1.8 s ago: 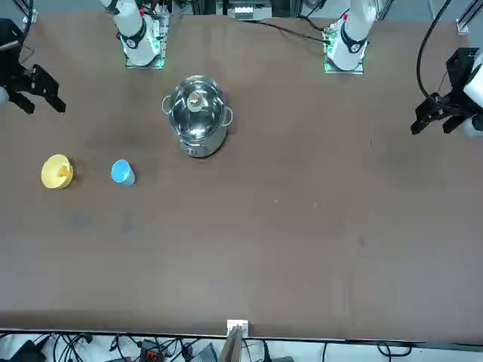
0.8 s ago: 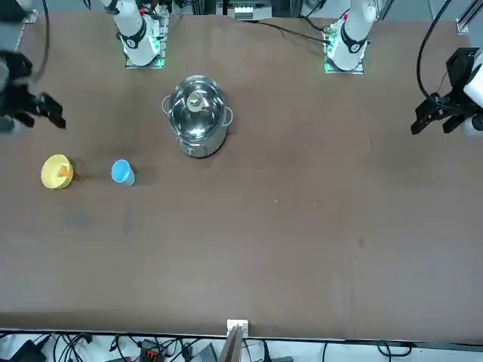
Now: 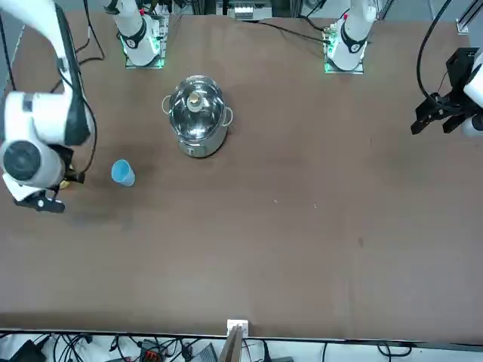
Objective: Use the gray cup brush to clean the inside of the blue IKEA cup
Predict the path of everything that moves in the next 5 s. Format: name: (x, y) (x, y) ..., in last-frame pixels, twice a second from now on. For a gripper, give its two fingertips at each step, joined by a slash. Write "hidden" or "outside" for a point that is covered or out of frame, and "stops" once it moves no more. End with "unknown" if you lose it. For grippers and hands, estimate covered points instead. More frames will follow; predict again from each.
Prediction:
left gripper: (63, 179)/(83, 180) (69, 186)/(88, 192) (54, 178)/(76, 186) (59, 173)/(77, 183) (61, 170)/(75, 180) (61, 170)/(73, 179) (62, 170)/(72, 178) (61, 170)/(69, 176) stops

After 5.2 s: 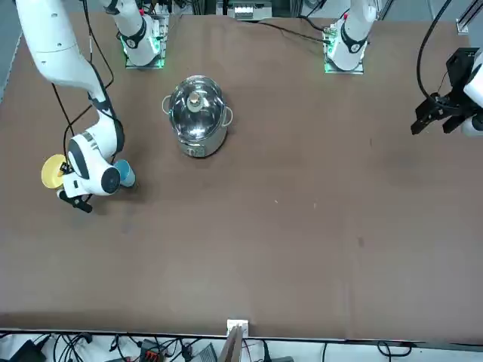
cup brush with orange handle: (66, 173) (66, 173) (65, 173) hidden hidden (88, 168) (100, 168) (112, 167) (121, 167) stops
left gripper: (61, 170)/(66, 175) (61, 170)/(66, 175) (57, 167)/(62, 173) (60, 168)/(65, 172) (71, 169)/(75, 169) (80, 166)/(85, 160) (93, 165)/(98, 160) (106, 164)/(111, 160) (115, 164)/(120, 159) stops

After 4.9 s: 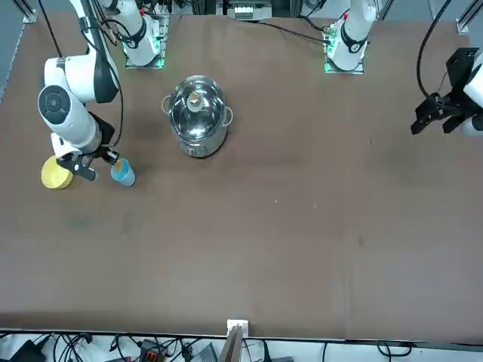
cup brush with orange handle: (119, 167) (119, 170) (120, 173) (123, 173) (125, 173) (124, 173) (122, 173) (120, 173) (121, 176) (125, 177) (126, 175)
left gripper: (114, 164)/(118, 160) (114, 168)/(118, 163) (115, 171)/(119, 166) (118, 171)/(123, 166) (122, 172)/(127, 167) (121, 172)/(125, 167) (118, 172)/(122, 167) (115, 173)/(119, 167) (117, 176)/(122, 171) (122, 179)/(126, 173) (124, 177)/(128, 172)

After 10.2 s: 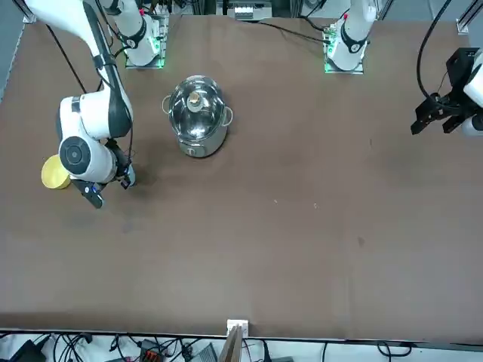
cup brush with orange handle: (127, 177) (125, 175) (121, 173) (110, 169) (100, 164) hidden hidden hidden hidden (65, 173) (65, 173)
left gripper: (125, 184)/(129, 178) (122, 181)/(127, 175) (117, 181)/(121, 175) (105, 178)/(110, 171) (89, 173)/(93, 166) (68, 171)/(73, 166) (63, 171)/(68, 167) (61, 169)/(67, 168) (60, 170)/(66, 170) (60, 171)/(68, 173) (58, 172)/(74, 175)

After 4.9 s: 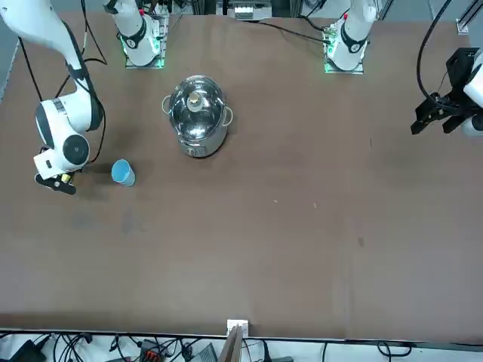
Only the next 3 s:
left gripper: (58, 172)/(72, 174) (60, 174)/(83, 177) (58, 173)/(83, 176) (48, 166)/(71, 169) (41, 153)/(68, 158) (36, 136)/(67, 143) (33, 118)/(64, 123)

